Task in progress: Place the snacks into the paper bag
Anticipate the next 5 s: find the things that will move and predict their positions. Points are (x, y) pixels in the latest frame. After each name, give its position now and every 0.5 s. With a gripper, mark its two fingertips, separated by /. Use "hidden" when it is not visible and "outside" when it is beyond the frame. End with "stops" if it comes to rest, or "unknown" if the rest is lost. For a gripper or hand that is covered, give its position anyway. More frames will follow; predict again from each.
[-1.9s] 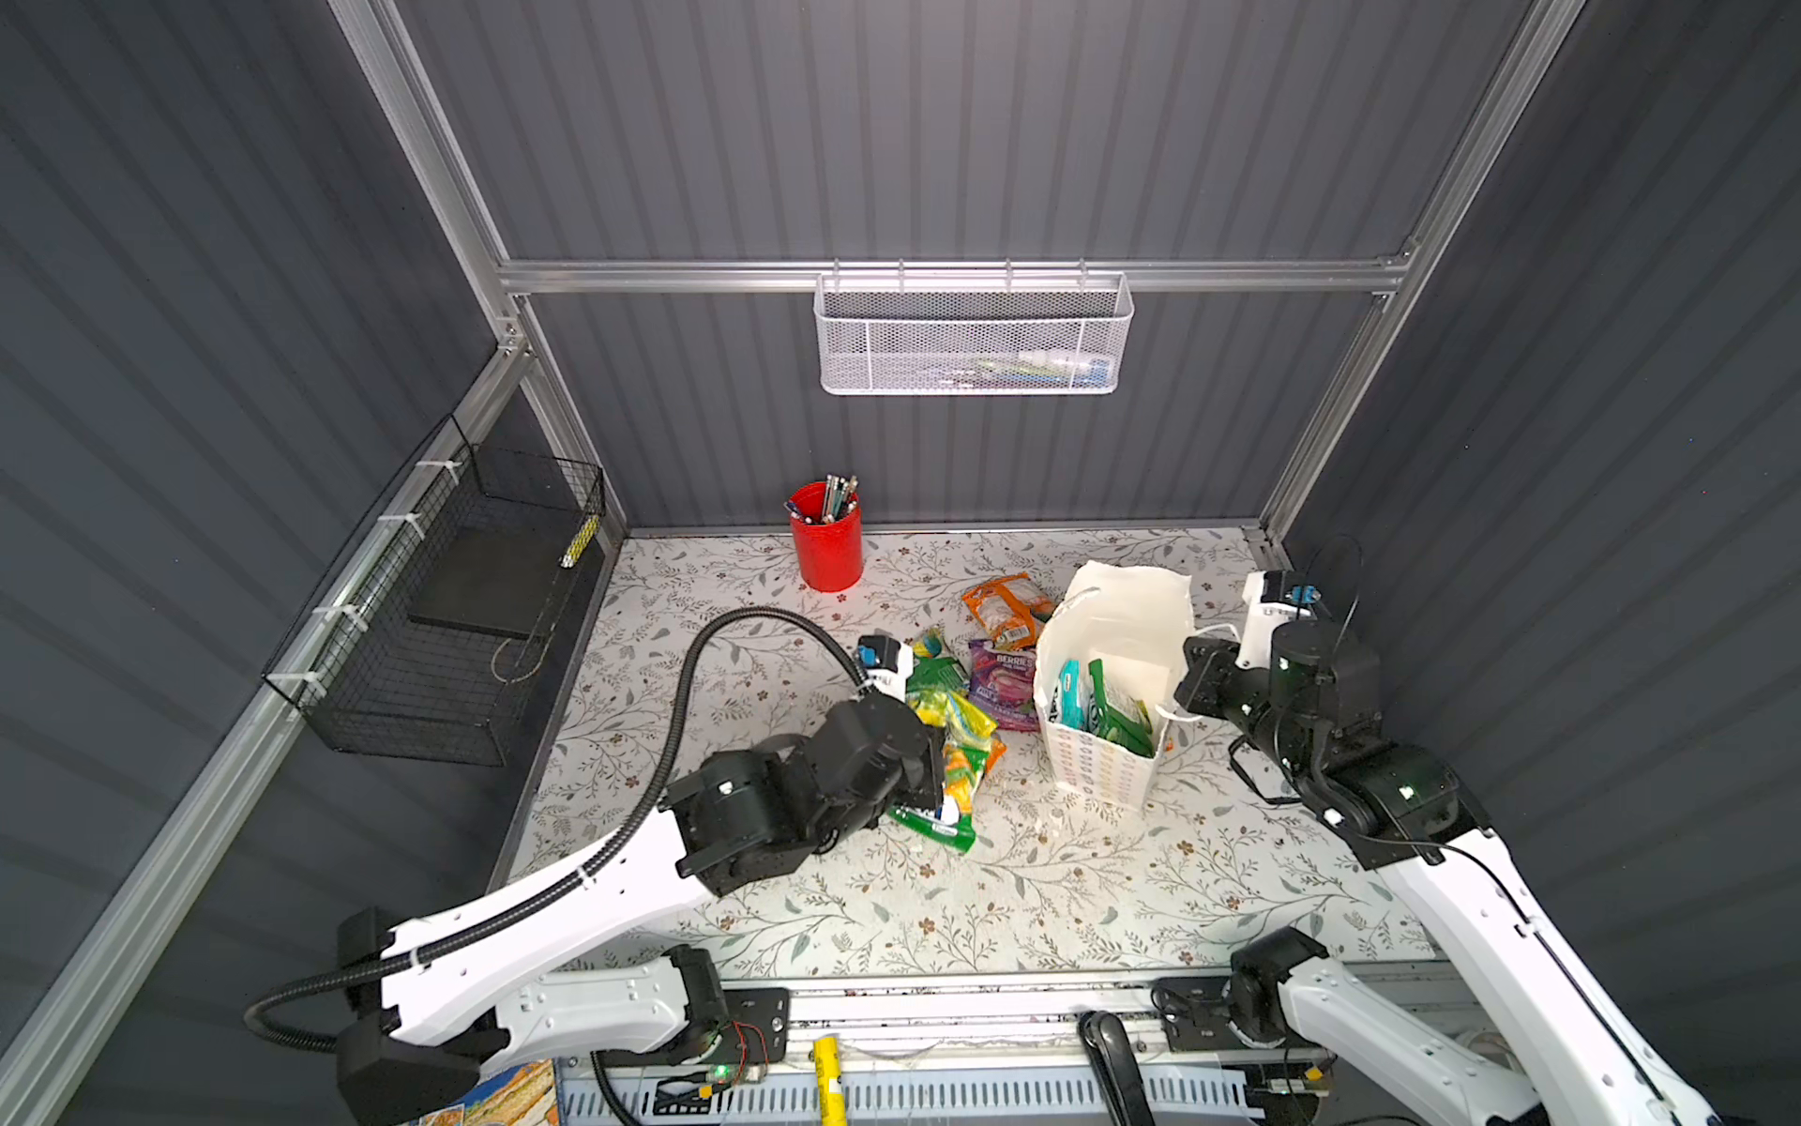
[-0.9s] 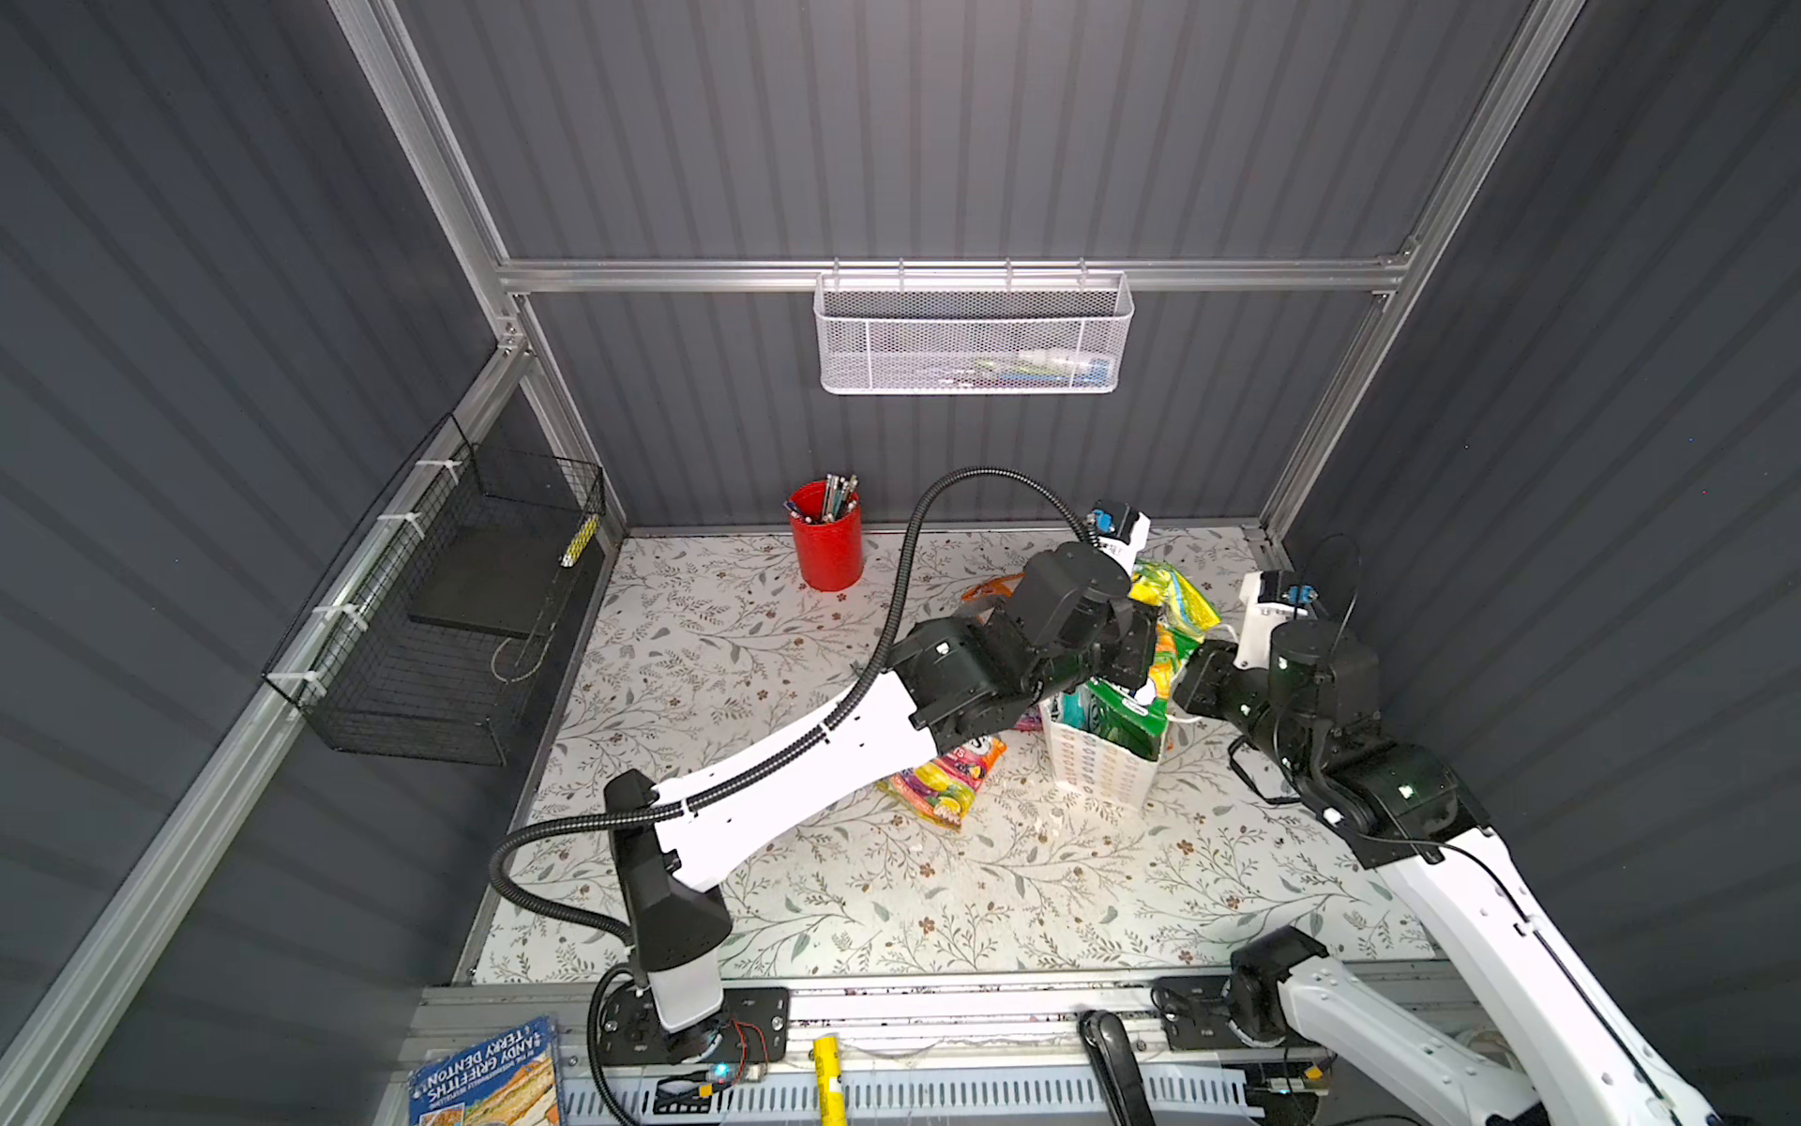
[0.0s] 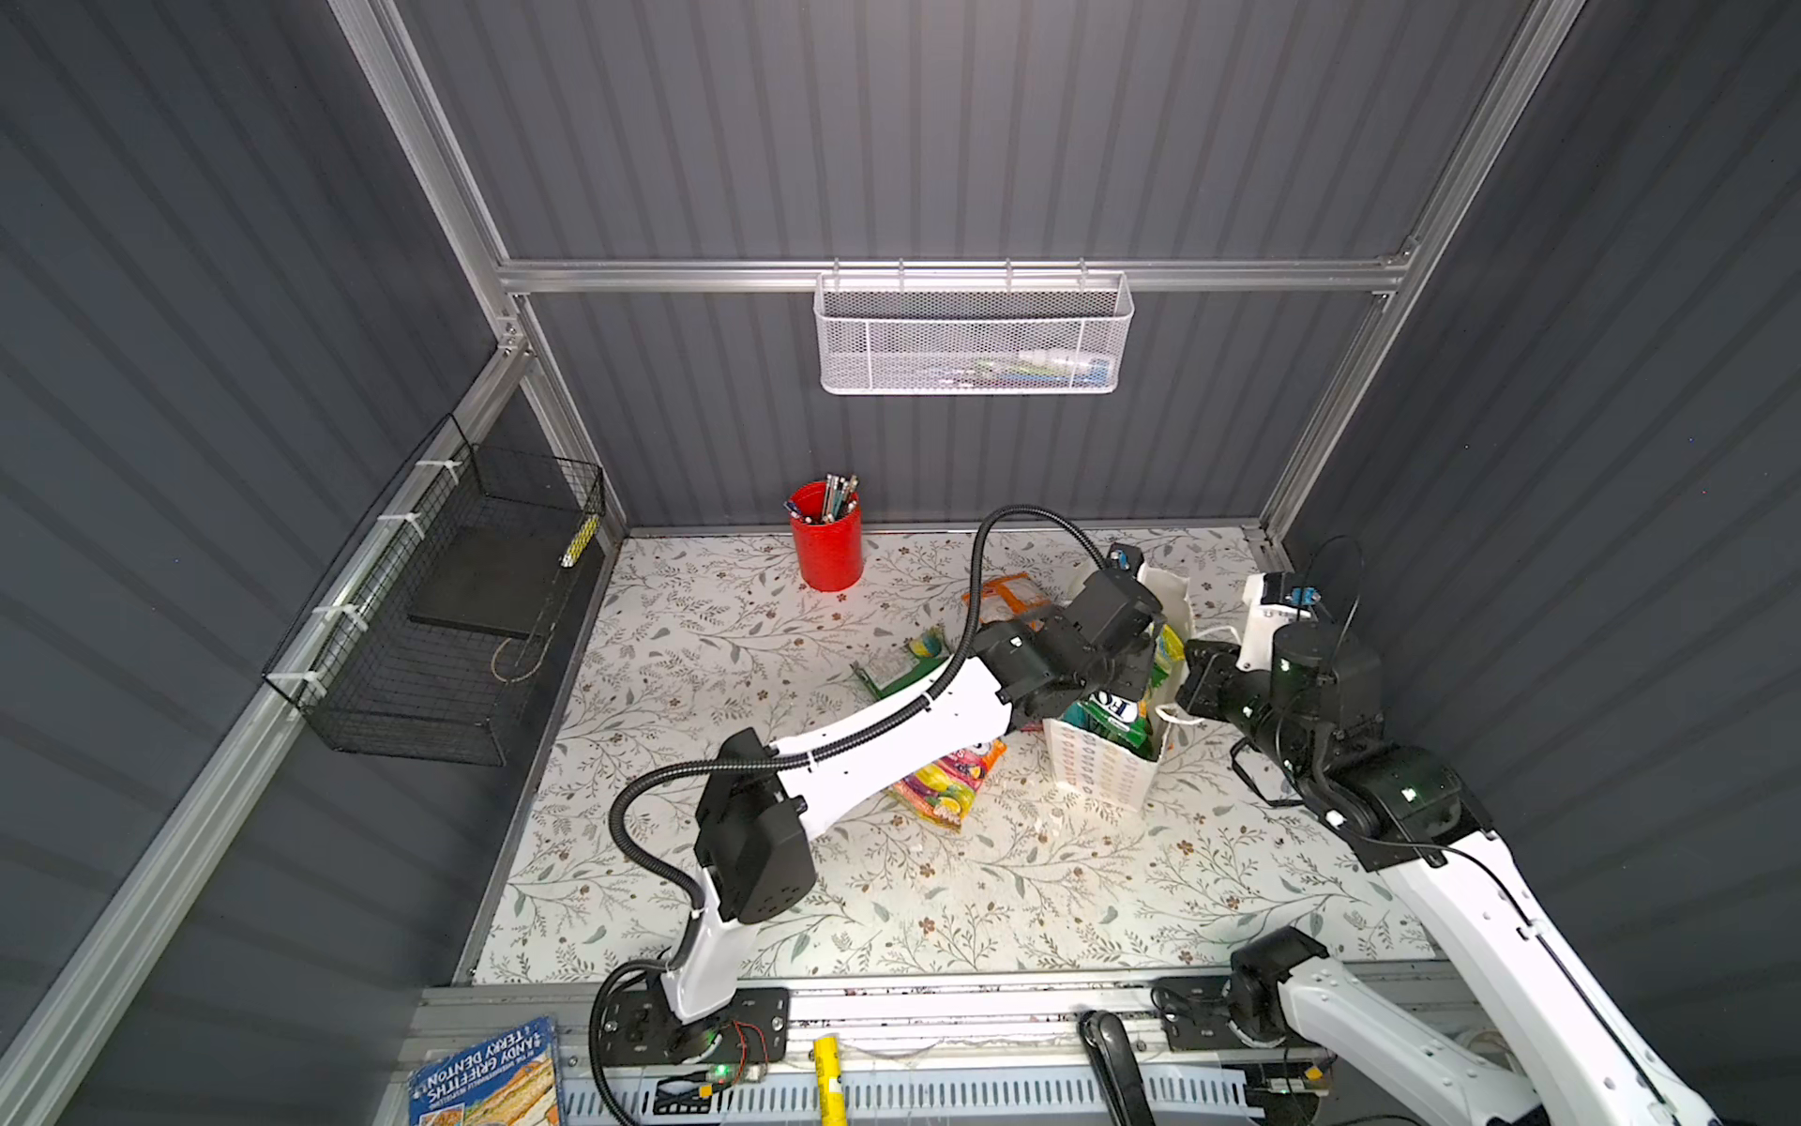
robot's left gripper: (1123, 644)/(1138, 649) (1128, 637)/(1159, 646) (1101, 621)/(1183, 642) (1105, 603)/(1188, 630) (991, 636)/(1072, 668) (863, 750)/(941, 755) (874, 780)/(942, 770) (897, 770)/(962, 754) (914, 763)/(951, 749) (919, 770)/(931, 766) (906, 779)/(934, 770)

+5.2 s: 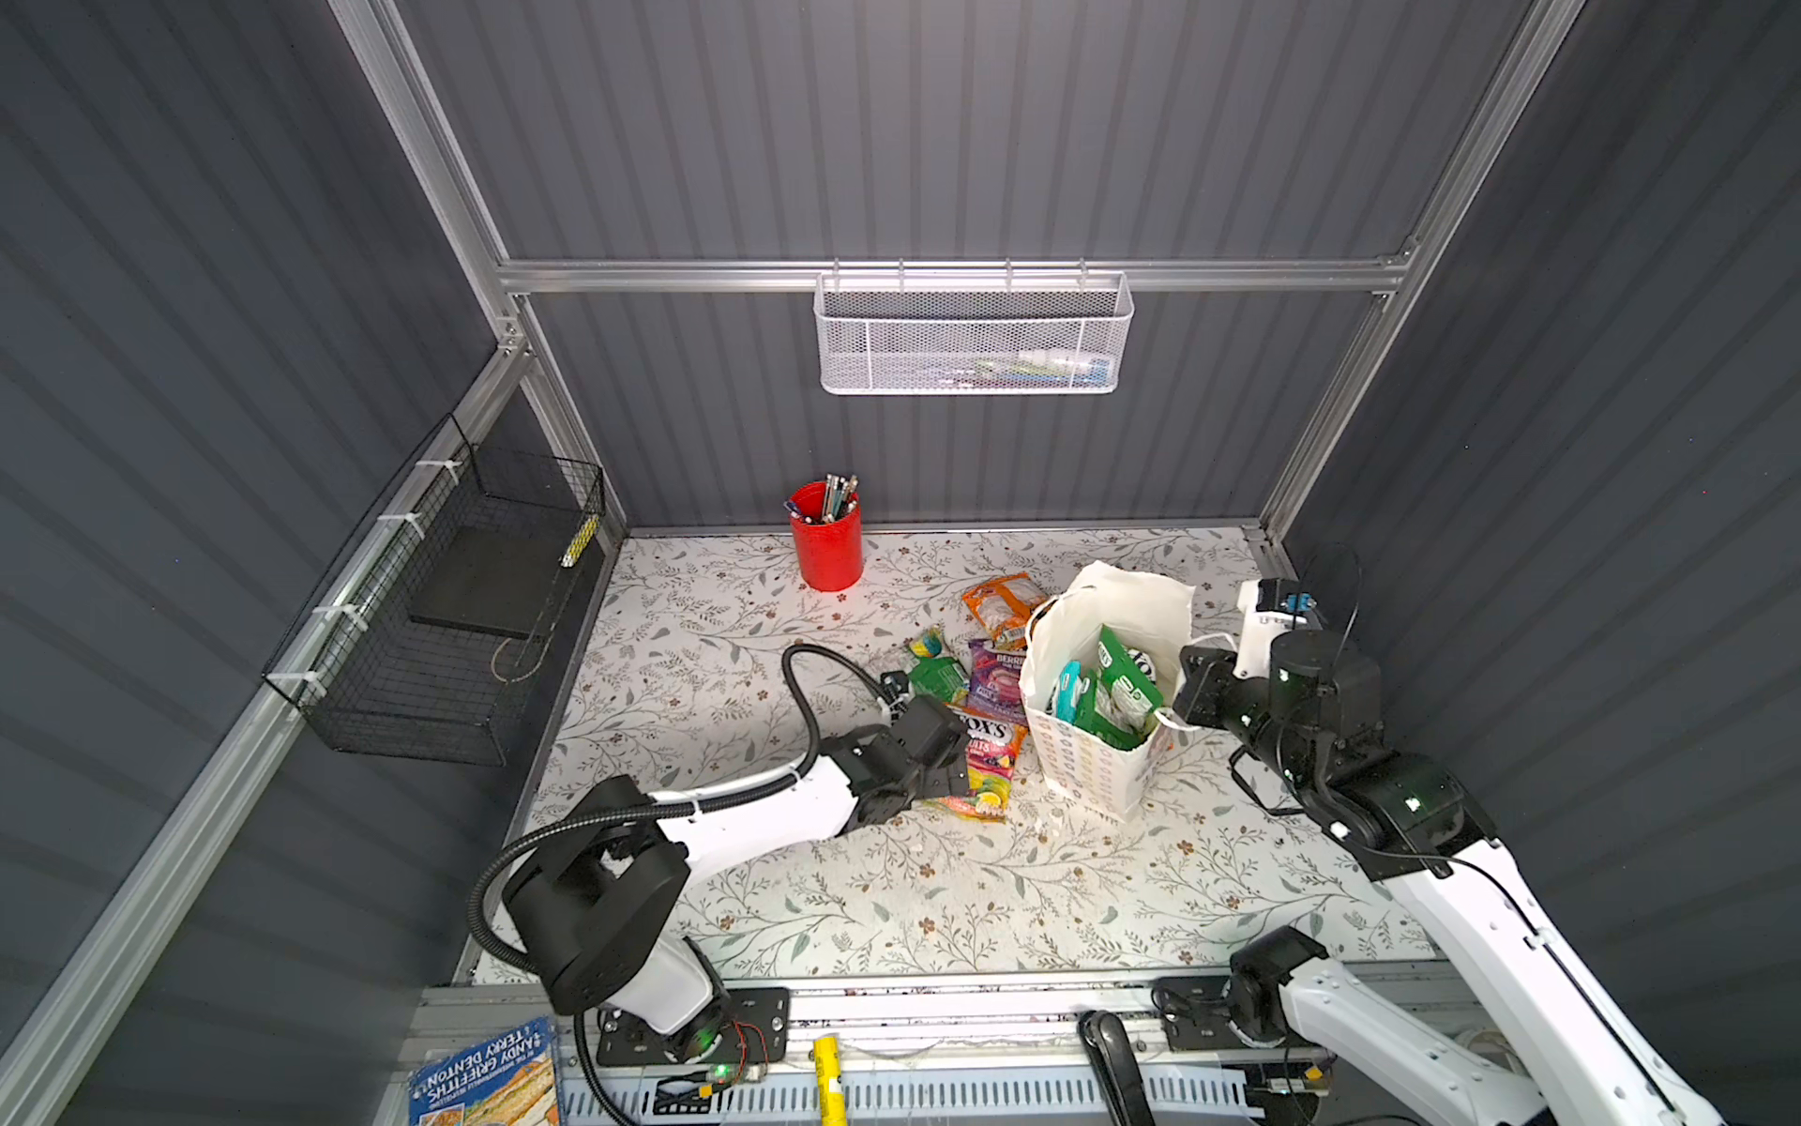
orange Fox's candy packet: (977, 763) (977, 761) (979, 754) (955, 765) (945, 723) (988, 661) (1107, 636) (1138, 646) (1130, 683) (1114, 707) (1107, 707)
robot's left gripper: (886, 766)/(956, 759) (919, 744)/(985, 751) (946, 742)/(981, 742) (927, 765)/(938, 763) (906, 715)/(916, 712) (950, 641)/(962, 639) (1082, 605)/(1096, 608) (1118, 614)/(1131, 619) (1106, 653)/(1117, 658) (1097, 656)/(1134, 673) (1073, 634)/(1149, 664)

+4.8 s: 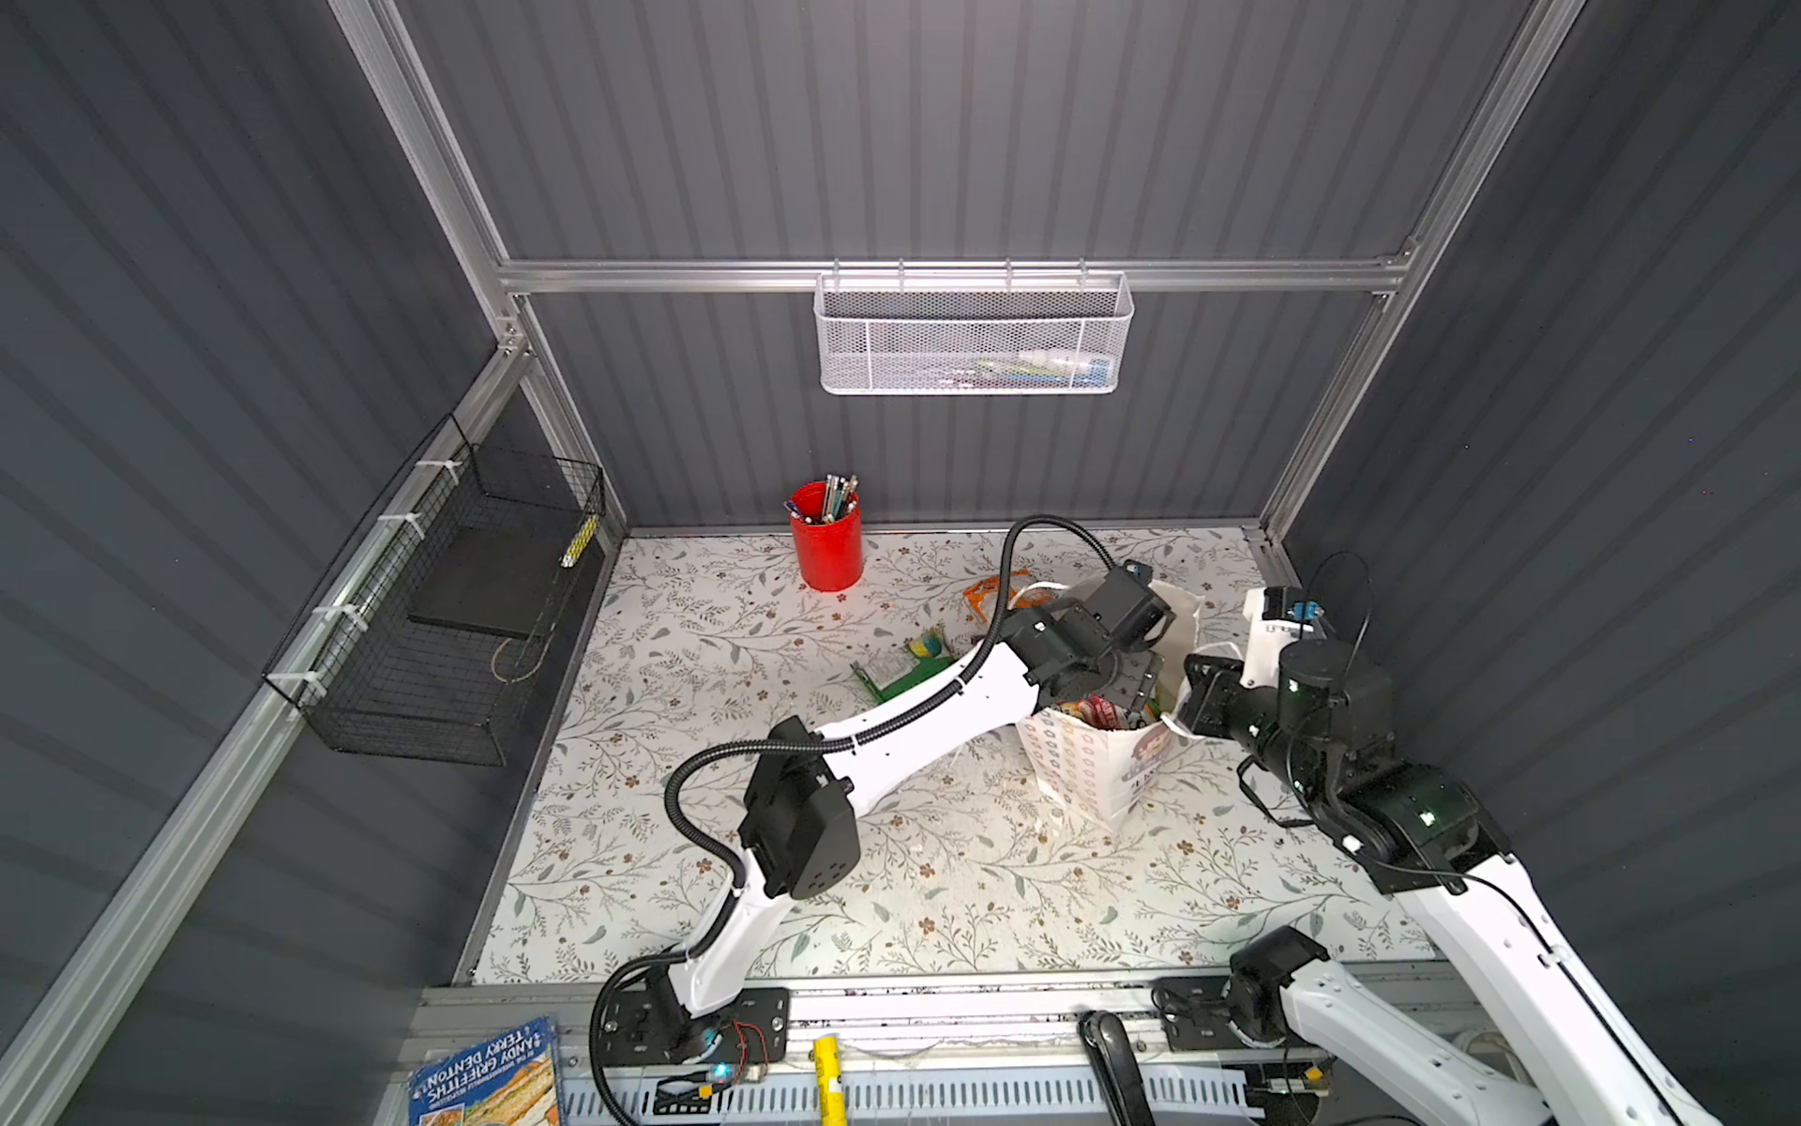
green snack packet: (917, 678) hidden hidden (917, 678) (917, 678) (917, 680) (916, 680) (912, 679) (892, 658) (886, 595) (972, 569)
robot's left gripper: (1090, 650)/(1145, 674) (1068, 602)/(1151, 631) (936, 629)/(1022, 656) (833, 698)/(909, 692) (848, 712)/(902, 691) (877, 709)/(913, 692) (889, 701)/(902, 695) (895, 689)/(896, 689) (872, 659)/(874, 659) (867, 604)/(868, 603) (945, 568)/(946, 568)

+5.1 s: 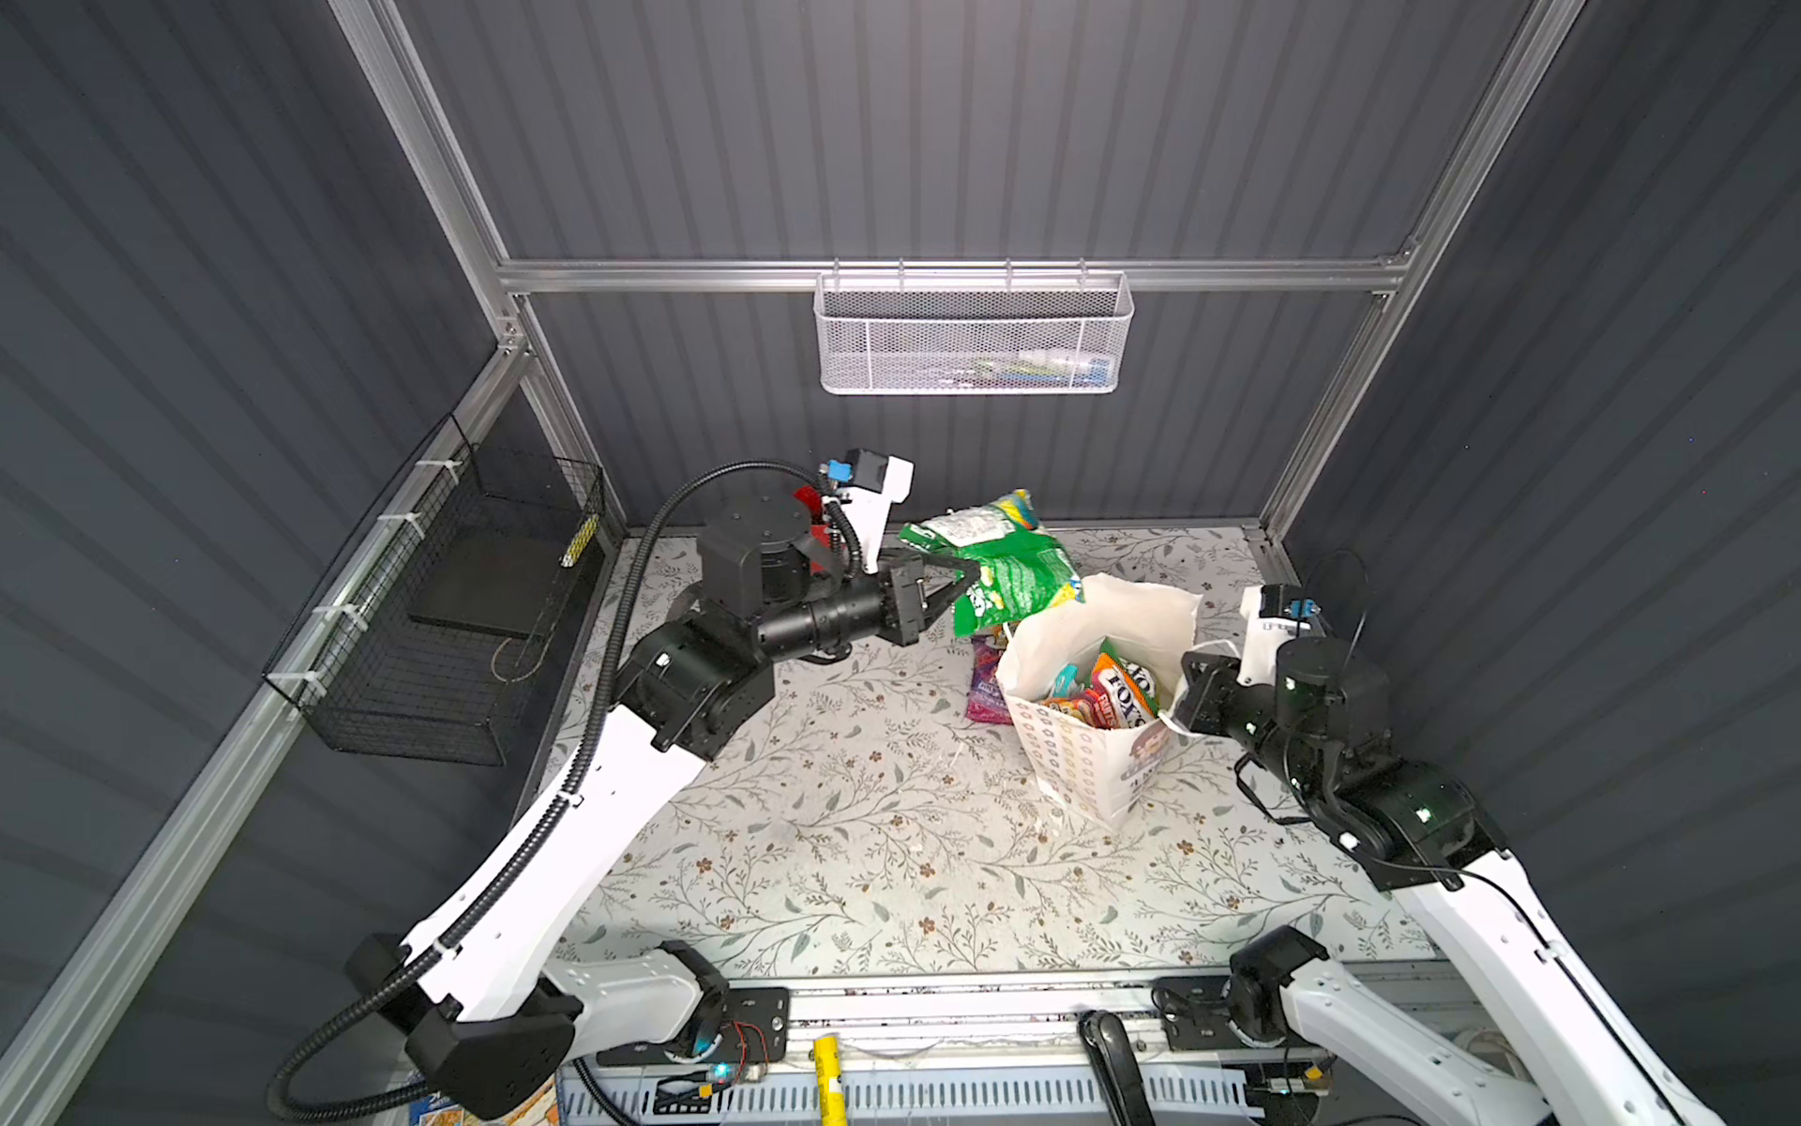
white paper bag: (1098, 695) (1098, 695) (1098, 695) (1098, 695) (1098, 695) (1098, 695) (1098, 695) (1095, 696) (1059, 699) (936, 684) (903, 701)
green snack packet: (993, 566) (1098, 619) (1102, 664) (1112, 688) (1116, 691) (1113, 688) (1112, 687) (1109, 689) (1072, 698) (945, 679) (911, 685)
robot's left gripper: (974, 567)/(975, 568) (1084, 610)/(1086, 610) (1097, 658)/(1099, 659) (1119, 695)/(1120, 695) (1060, 659)/(1106, 686) (1041, 606)/(1117, 645) (978, 620)/(1057, 657) (996, 639)/(1032, 653) (979, 624)/(980, 624) (858, 625)/(859, 626) (828, 665)/(829, 666)
robot's right gripper: (1184, 658)/(1186, 658) (1184, 657)/(1186, 658) (1184, 657)/(1186, 657) (1184, 657)/(1186, 658) (1185, 657)/(1188, 657) (1189, 659)/(1191, 659) (1190, 660)/(1192, 660) (1190, 660)/(1192, 660) (1128, 650)/(1130, 650) (999, 603)/(1001, 603) (931, 577)/(1003, 571)

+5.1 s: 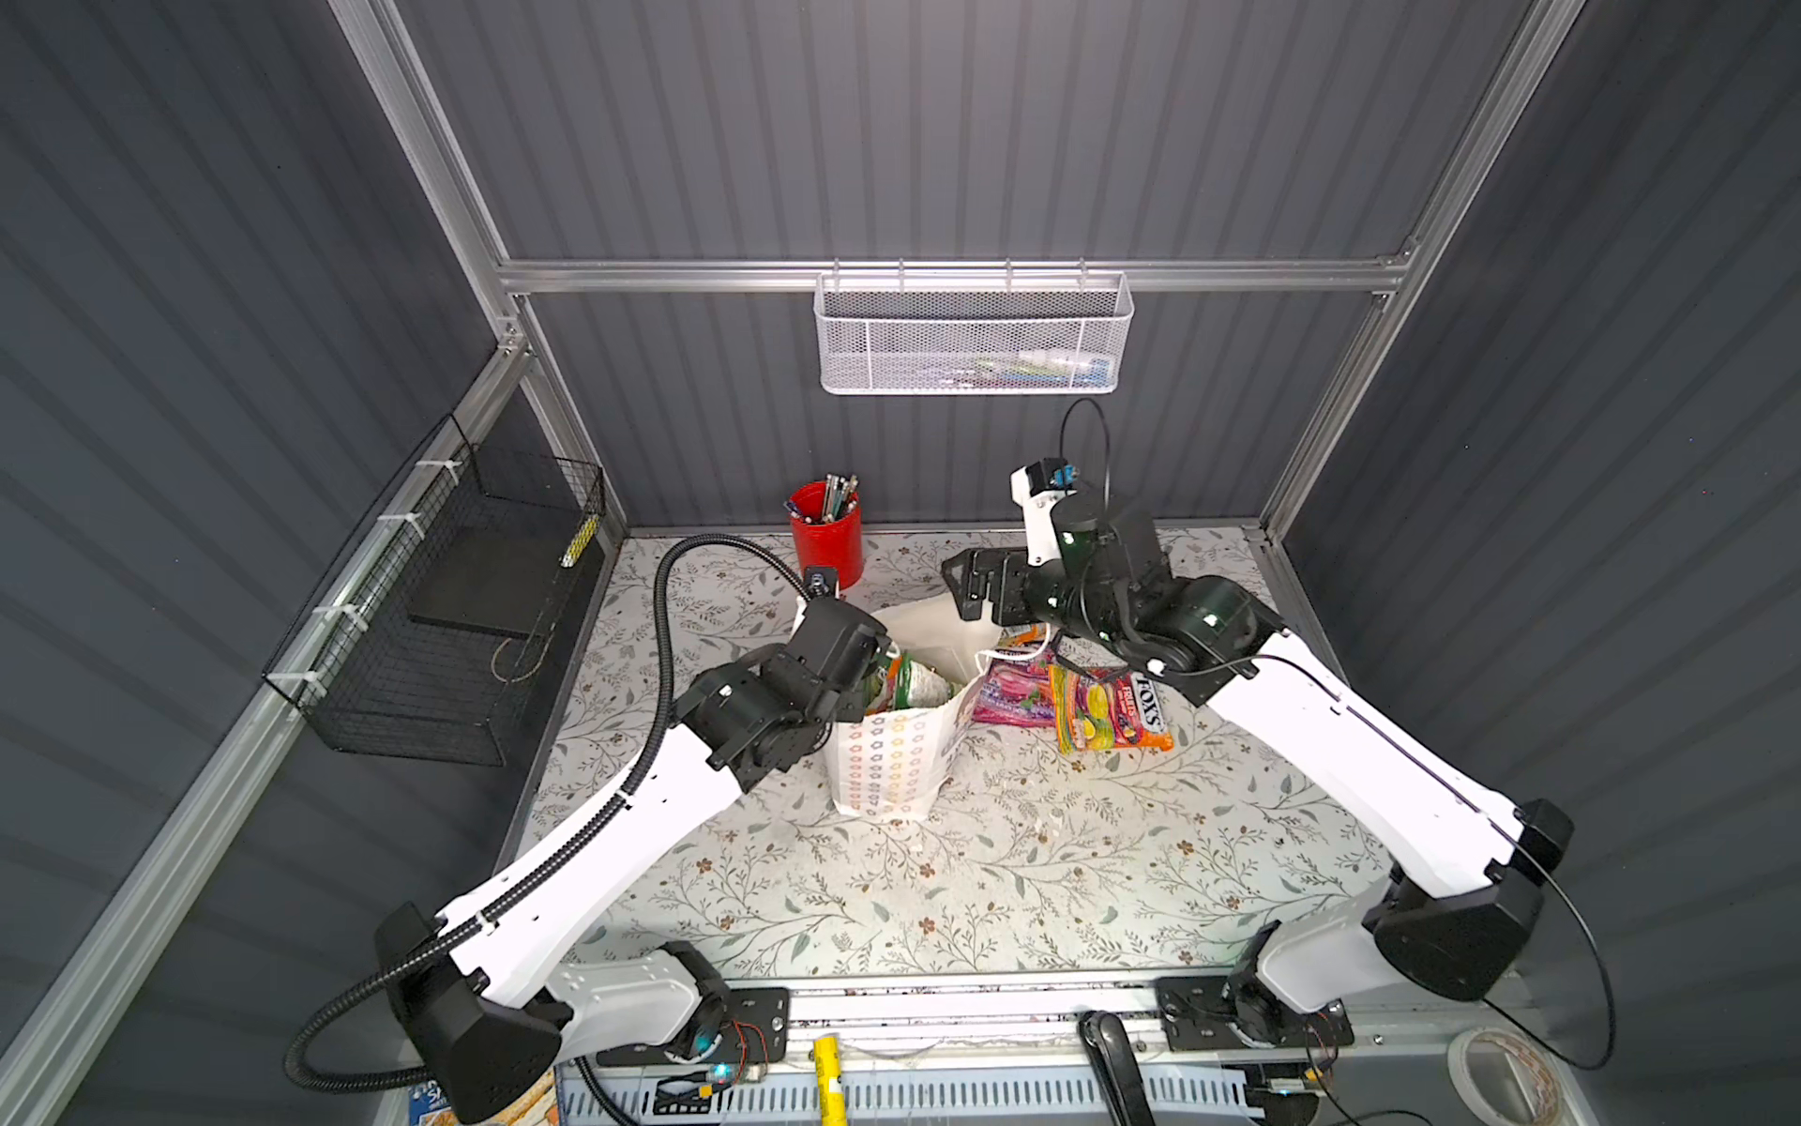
orange Fox's candy packet: (1112, 709) (1112, 709) (1111, 709) (1109, 709) (1098, 692) (1098, 704) (1148, 680) (1117, 591) (993, 562) (913, 610) (894, 628)
robot's right gripper: (944, 569)/(1017, 564) (1094, 616)/(1166, 636) (1115, 700)/(1169, 744) (1138, 707)/(1167, 755) (1140, 705)/(1144, 716) (1147, 714)/(1148, 717) (1205, 638)/(1206, 641) (1180, 538)/(1181, 541) (980, 501)/(983, 502) (901, 573)/(904, 574) (875, 618)/(878, 619)

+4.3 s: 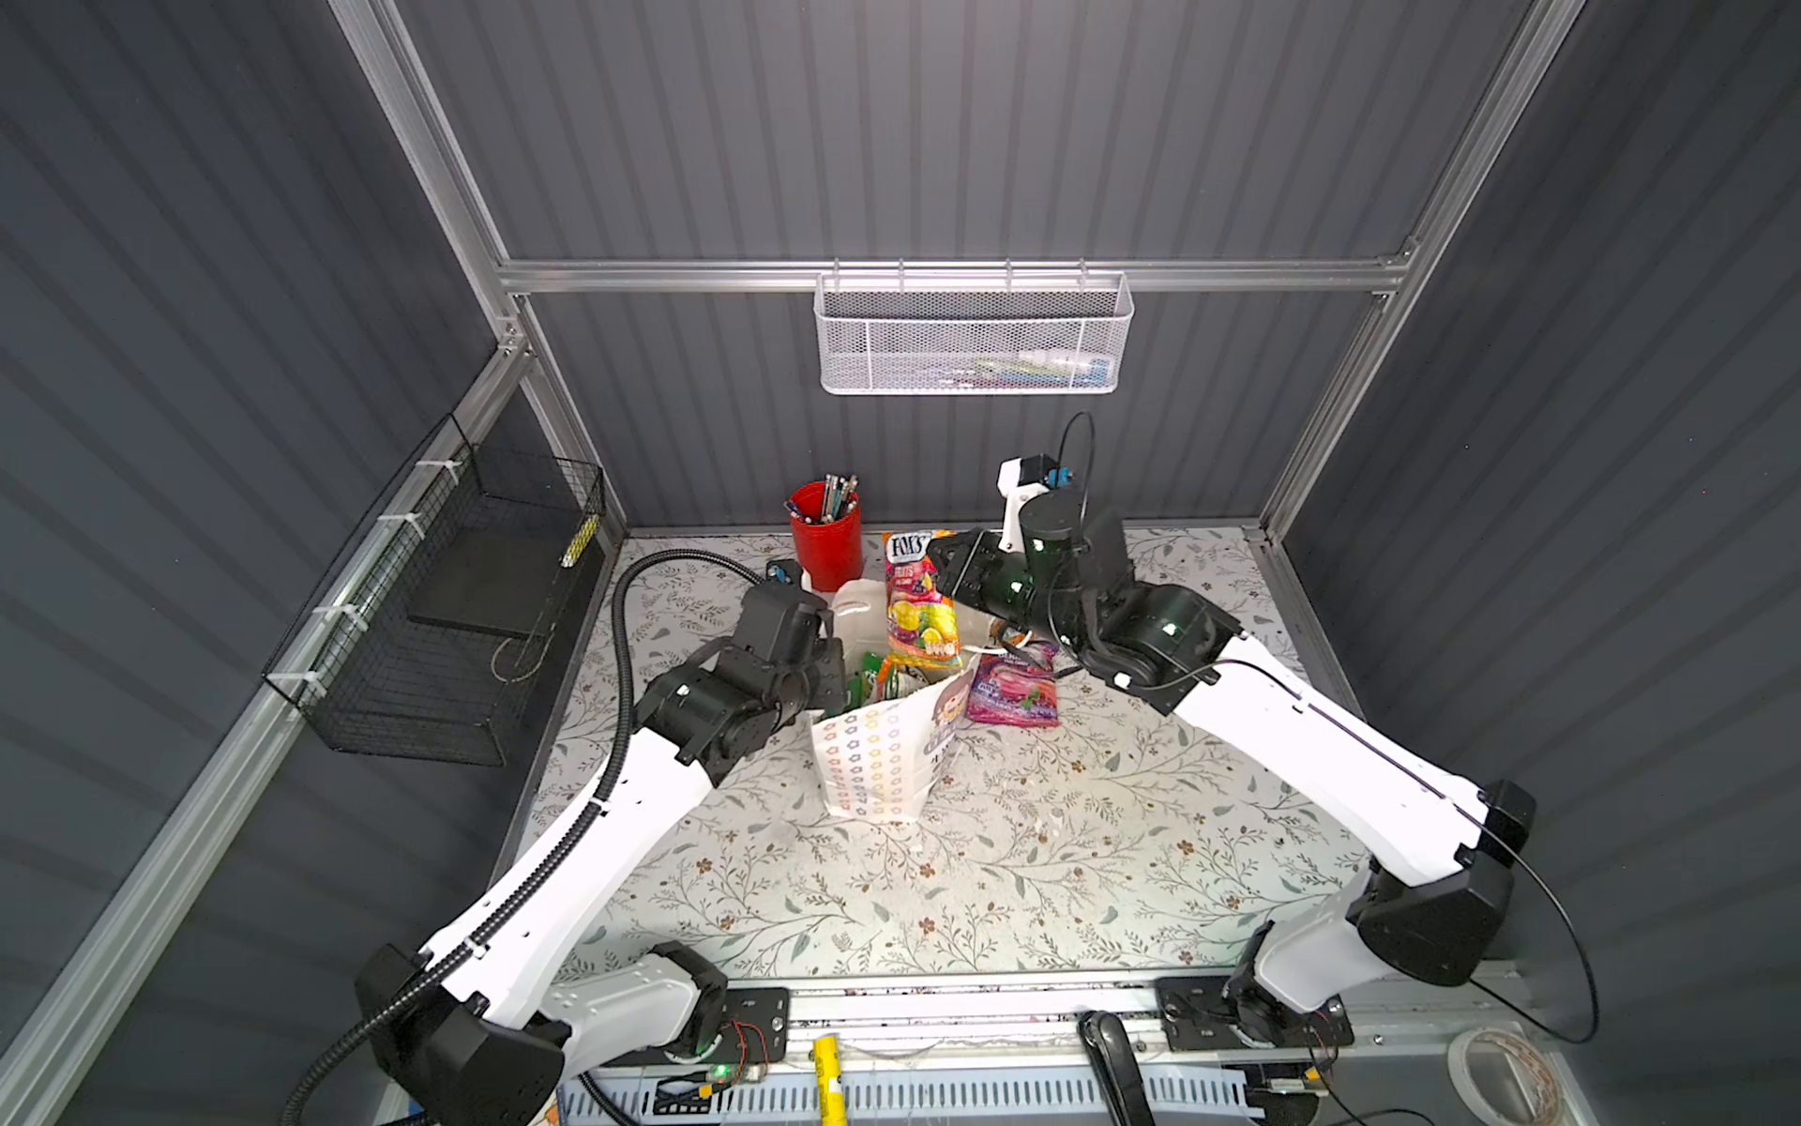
orange Fox's candy packet: (920, 602) (902, 621) (883, 639) (875, 655) stops
purple Fox's berries packet: (1010, 684) (1010, 684) (1010, 684) (1010, 684) (1010, 684) (1010, 684) (1010, 684) (1009, 683) (1008, 682) (1032, 688) (1054, 665)
robot's right gripper: (929, 548)/(932, 549) (882, 588)/(885, 589) (874, 652)/(877, 653) (873, 670)/(886, 673) (907, 620)/(978, 624) (1075, 659)/(1143, 686) (1038, 654)/(1097, 685) (1014, 674)/(1063, 698) (1028, 682)/(1040, 689) (1052, 691)/(1055, 693) (1080, 660)/(1083, 663)

